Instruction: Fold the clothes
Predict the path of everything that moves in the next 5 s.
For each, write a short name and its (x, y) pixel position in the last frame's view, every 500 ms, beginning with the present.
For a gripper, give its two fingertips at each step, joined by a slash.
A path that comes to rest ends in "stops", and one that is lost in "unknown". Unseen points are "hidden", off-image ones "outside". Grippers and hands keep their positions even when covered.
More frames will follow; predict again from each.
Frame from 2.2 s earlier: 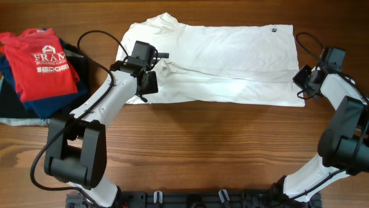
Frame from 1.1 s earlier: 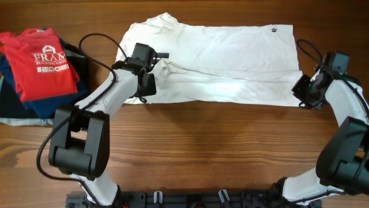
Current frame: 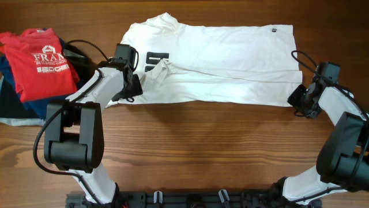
white t-shirt: (209, 64) (209, 69) (212, 84) (214, 91) stops
robot's left gripper: (116, 93)/(131, 89) (117, 98)/(130, 95) (121, 120)/(133, 116) (119, 129)/(133, 124) (112, 109)/(133, 99) (123, 52)/(148, 49) (137, 35)/(156, 34) (152, 44)/(169, 44) (156, 46)/(165, 47) (164, 48)/(164, 48) (161, 47)/(161, 47)
robot's right gripper: (293, 102)/(301, 108) (302, 112)/(302, 112) (314, 121)/(314, 121) (316, 125)/(316, 126) (317, 95)/(336, 119) (302, 89)/(322, 110) (301, 90)/(320, 110) (300, 91)/(320, 111) (300, 91)/(320, 111) (302, 92)/(318, 107) (281, 51)/(305, 59)

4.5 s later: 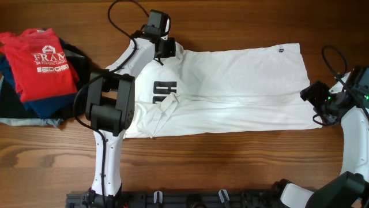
white t-shirt: (216, 91) (216, 92) (216, 92) (216, 92) (216, 92) (217, 94) (217, 100) (216, 108) (215, 112) stops
robot's left gripper: (164, 48)/(164, 48) (161, 47)/(161, 47) (161, 50)/(161, 50) (161, 51)/(161, 51) (161, 51)/(161, 51) (159, 47)/(159, 47) (146, 69)/(146, 69) (142, 89)/(142, 89) (144, 103)/(144, 103) (139, 113)/(143, 112) (140, 105)/(147, 104)
robot's right gripper: (302, 92)/(318, 107) (281, 51)/(305, 59) (282, 45)/(305, 52) (288, 45)/(307, 55) (298, 52)/(298, 52) (315, 49)/(315, 49) (314, 72)/(314, 72) (318, 85)/(318, 85) (322, 95)/(322, 95) (321, 96)/(326, 99) (314, 95)/(331, 104)

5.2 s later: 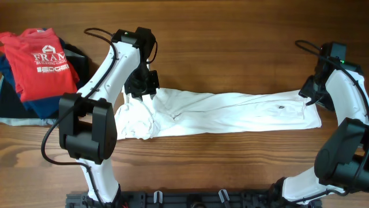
robot's left gripper: (141, 98)/(149, 97) (122, 75)/(128, 72) (132, 78)/(136, 77) (128, 84)/(128, 84) (121, 84)/(127, 80) (135, 85)/(136, 84) (127, 85)/(133, 83) (131, 82)/(134, 81) (116, 92)/(116, 92) (110, 112)/(119, 108) (111, 88)/(113, 87)

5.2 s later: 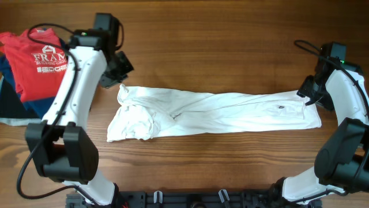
white t-shirt: (211, 113) (208, 112) (199, 111) (199, 111) (200, 111) (220, 111) (207, 111) (205, 111) stops
robot's left gripper: (119, 79)/(119, 79) (126, 110)/(127, 109) (112, 106)/(118, 102) (111, 106)/(122, 100) (114, 106)/(124, 100) (116, 106)/(126, 100) (116, 107)/(127, 100) (115, 108)/(127, 100) (115, 110)/(128, 102) (128, 109)/(146, 104) (143, 111)/(158, 108)
robot's right gripper: (307, 96)/(326, 105) (306, 97)/(326, 106) (305, 101)/(326, 113) (285, 107)/(304, 116) (294, 114)/(295, 114) (310, 104)/(311, 104) (262, 102)/(263, 102) (239, 102)/(241, 102) (223, 102)/(242, 101) (248, 92)/(269, 96) (252, 93)/(273, 98)

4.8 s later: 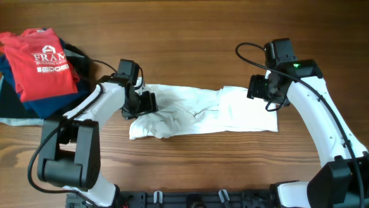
white t-shirt: (202, 110) (204, 110) (198, 110) (193, 110) (190, 110) (192, 109) (193, 108) (193, 108) (196, 109) stops
robot's left gripper: (137, 112)/(154, 108) (152, 111)/(153, 111) (107, 99)/(108, 99) (156, 89)/(157, 89) (192, 96)/(193, 96) (207, 104)/(210, 104) (186, 97)/(200, 99) (155, 82)/(167, 79) (165, 95)/(177, 93) (168, 98)/(178, 96) (167, 98)/(177, 96)
robot's right gripper: (252, 93)/(273, 97) (252, 94)/(273, 98) (255, 95)/(277, 99) (263, 96)/(285, 102) (263, 98)/(286, 104) (263, 99)/(286, 104) (253, 99)/(273, 102) (208, 107)/(226, 103) (224, 118)/(227, 118) (216, 108)/(241, 108) (201, 102)/(217, 97)

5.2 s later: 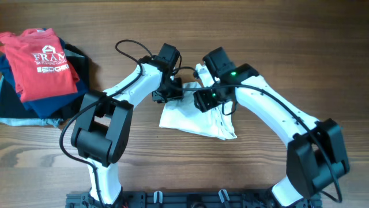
white t-shirt: (198, 111) (198, 111) (198, 111) (198, 111) (198, 111) (198, 111) (199, 111) (197, 114) (192, 114) (192, 115) (191, 117)
robot's left gripper: (167, 98)/(178, 96) (167, 98)/(177, 96) (167, 98)/(177, 97) (167, 98)/(177, 97) (167, 98)/(177, 97) (167, 98)/(177, 97) (168, 99)/(178, 97) (158, 103)/(168, 102) (143, 84)/(157, 80) (147, 100)/(155, 99) (150, 124)/(150, 124)
robot's right gripper: (197, 105)/(210, 98) (205, 101)/(205, 101) (225, 96)/(225, 96) (205, 97)/(216, 95) (194, 104)/(207, 100) (202, 104)/(202, 103) (233, 102)/(233, 102) (234, 110)/(239, 111) (217, 124)/(221, 124) (217, 129)/(222, 130) (222, 111)/(228, 112)

